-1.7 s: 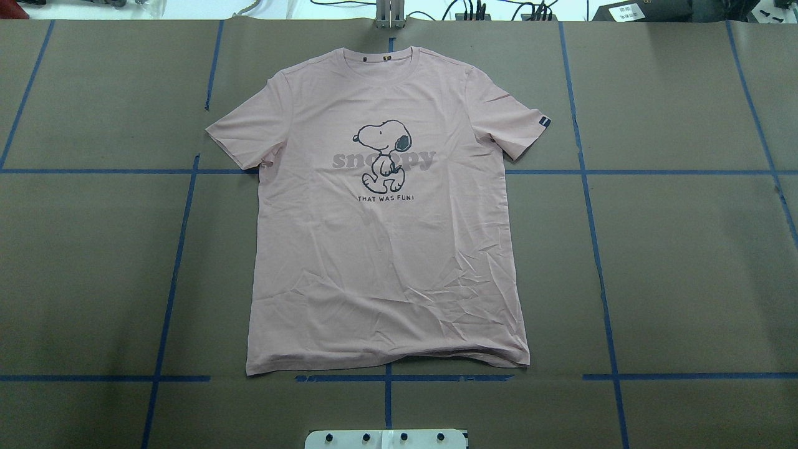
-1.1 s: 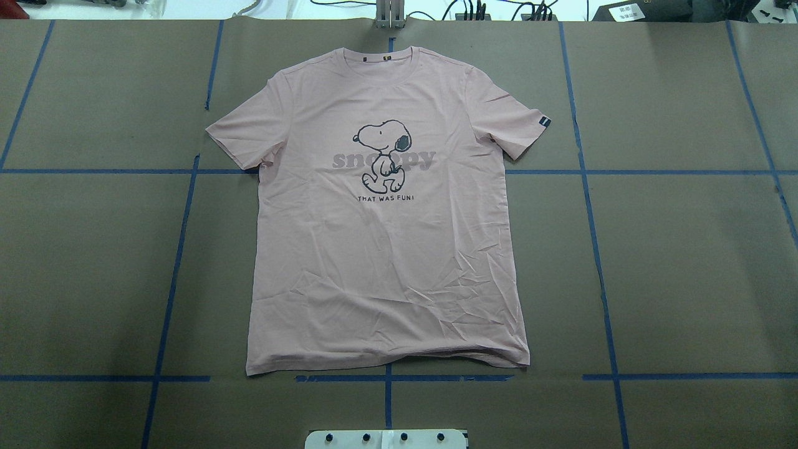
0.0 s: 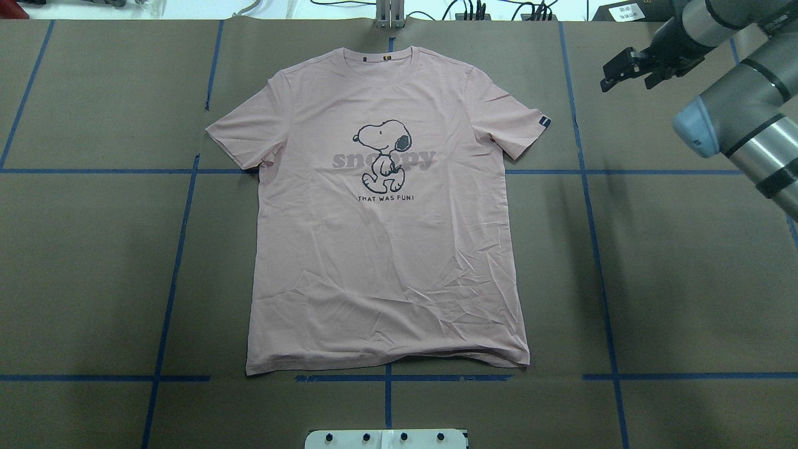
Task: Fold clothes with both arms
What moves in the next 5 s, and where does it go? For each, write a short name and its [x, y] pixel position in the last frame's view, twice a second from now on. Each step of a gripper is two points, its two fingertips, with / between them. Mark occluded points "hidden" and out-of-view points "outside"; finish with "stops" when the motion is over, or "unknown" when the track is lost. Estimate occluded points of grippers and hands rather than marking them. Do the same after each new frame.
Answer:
robot's left gripper: outside outside outside outside outside outside outside outside outside outside outside/[1, 63]
robot's right gripper: [603, 89]/[644, 86] [548, 105]/[586, 101] [535, 124]/[571, 119] [531, 123]/[564, 118] [530, 122]/[560, 118] [540, 120]/[543, 120] [526, 108]/[527, 108] [492, 106]/[493, 105] [440, 109]/[441, 109] [432, 102]/[434, 101] [412, 101]/[431, 99]

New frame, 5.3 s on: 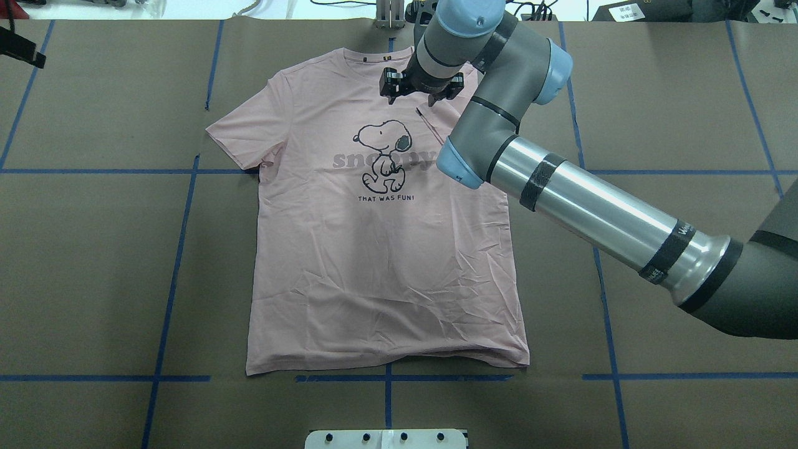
robot's left gripper: [3, 54]/[54, 65] [132, 101]/[181, 99] [177, 117]/[220, 113] [194, 122]/[236, 119] [195, 125]/[235, 123] [198, 128]/[234, 125] [215, 126]/[224, 126] [223, 123]/[224, 123] [265, 101]/[265, 101] [332, 106]/[333, 106] [332, 113]/[342, 109]
robot's right gripper: [391, 103]/[428, 106] [442, 121]/[490, 129] [512, 137]/[562, 136] [529, 139]/[579, 139] [528, 138]/[579, 138] [528, 138]/[578, 138] [528, 138]/[579, 138] [529, 138]/[579, 138] [530, 139]/[580, 139] [536, 144]/[586, 143] [537, 147]/[586, 147]

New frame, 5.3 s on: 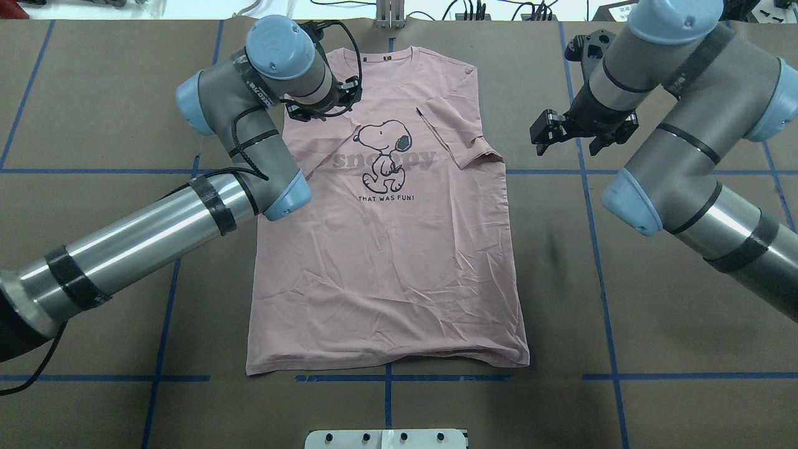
robot's left gripper: [314, 122]/[345, 111] [273, 157]/[319, 144] [263, 181]/[313, 168] [263, 179]/[314, 165] [262, 179]/[313, 165] [259, 180]/[309, 167] [261, 192]/[311, 177] [265, 308]/[312, 284] [240, 359]/[285, 333] [231, 374]/[277, 348] [236, 376]/[278, 352]
robot's right gripper: [541, 162]/[588, 163] [538, 231]/[584, 237] [504, 329]/[552, 335] [497, 354]/[541, 358] [500, 357]/[536, 360] [513, 358]/[518, 358] [511, 353]/[513, 353] [514, 346]/[515, 347] stops

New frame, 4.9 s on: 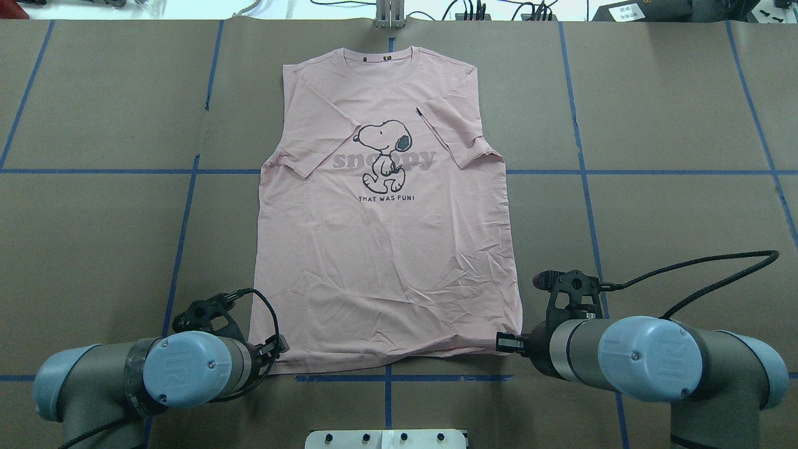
pink Snoopy T-shirt: [385, 216] [384, 217] [384, 218] [385, 219] [387, 232] [391, 263] [396, 295] [394, 272] [392, 242] [390, 220] [391, 216]
robot's left gripper: [234, 376]/[278, 351] [250, 370]/[270, 358] [259, 367]/[269, 361] [266, 361]/[267, 361] [254, 373]/[255, 373] [251, 412]/[252, 411] outside [252, 398]/[254, 397] [249, 265]/[250, 265] [246, 188]/[247, 187] [258, 163]/[259, 163]
robot's right gripper: [511, 344]/[513, 344] [513, 342]/[515, 342] [515, 340]/[517, 340] [519, 338]/[520, 338] [534, 352]/[535, 352] [548, 414]/[549, 414] [556, 443]/[557, 443] [542, 349]/[543, 349] [509, 239]/[510, 239] [498, 154]/[499, 155] [496, 121]/[498, 121]

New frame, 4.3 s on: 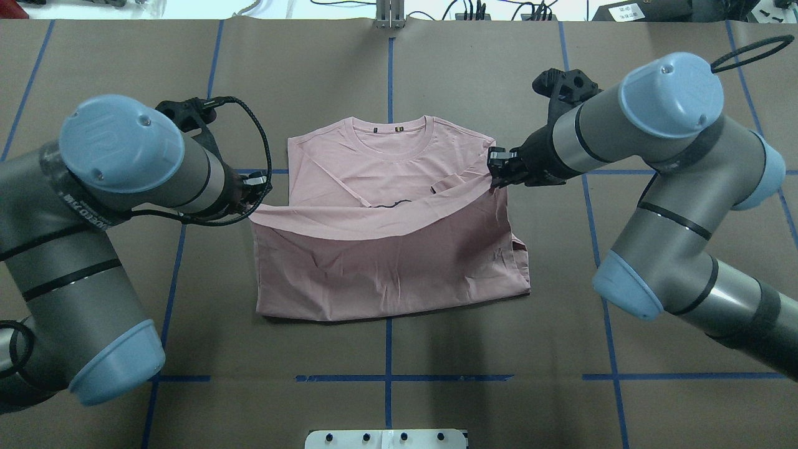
robot's left gripper: [246, 208]/[247, 207] [254, 170]/[255, 169] [261, 152]/[261, 152] [268, 149]/[268, 148] [267, 151]/[268, 151] [264, 153]/[265, 153] [266, 156]/[267, 156] [267, 157]/[268, 157] [258, 161]/[272, 156] [248, 161]/[289, 147] [256, 162]/[301, 146]
robot's right gripper: [495, 181]/[496, 181] [500, 128]/[501, 128] [491, 117]/[492, 117] [486, 130]/[487, 130] [498, 154]/[499, 154] [498, 152]/[499, 152] [481, 138]/[482, 138] [483, 135]/[484, 135] [478, 141]/[498, 143] [472, 153]/[512, 158] [488, 215]/[528, 222]

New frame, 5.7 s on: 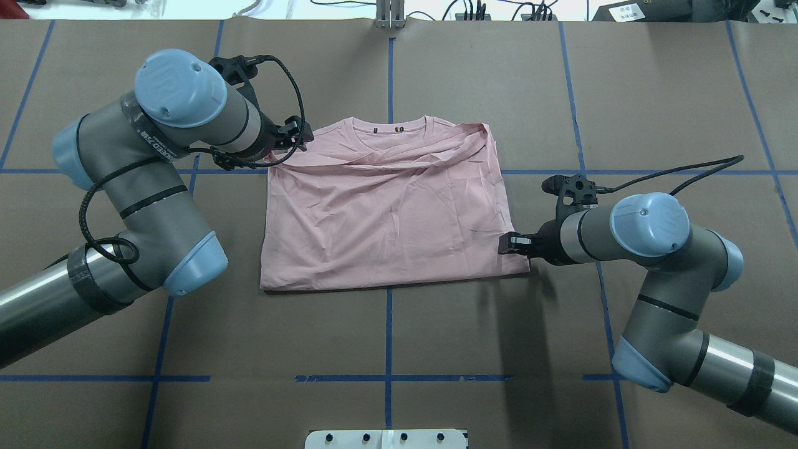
pink Snoopy T-shirt: [391, 208] [393, 210] [394, 211] [417, 245] [444, 290] [445, 298] [446, 306] [446, 312] [446, 312] [431, 293] [414, 272]
robot's left gripper: [257, 163]/[302, 147] [252, 167]/[297, 151] [254, 170]/[300, 154] [257, 174]/[303, 158] [259, 184]/[304, 168] [271, 214]/[317, 195] [287, 297]/[329, 270] [289, 308]/[325, 283] [296, 303]/[318, 288] [306, 286]/[307, 285] [298, 197]/[299, 196]
robot's right gripper: [500, 249]/[527, 253] [506, 252]/[511, 253] [519, 272]/[519, 272] [537, 347]/[538, 347] [530, 442]/[530, 442] [503, 446]/[524, 447] [474, 367]/[519, 375] [472, 344]/[518, 354] [473, 340]/[518, 351] [475, 336]/[520, 347] [480, 323]/[525, 334]

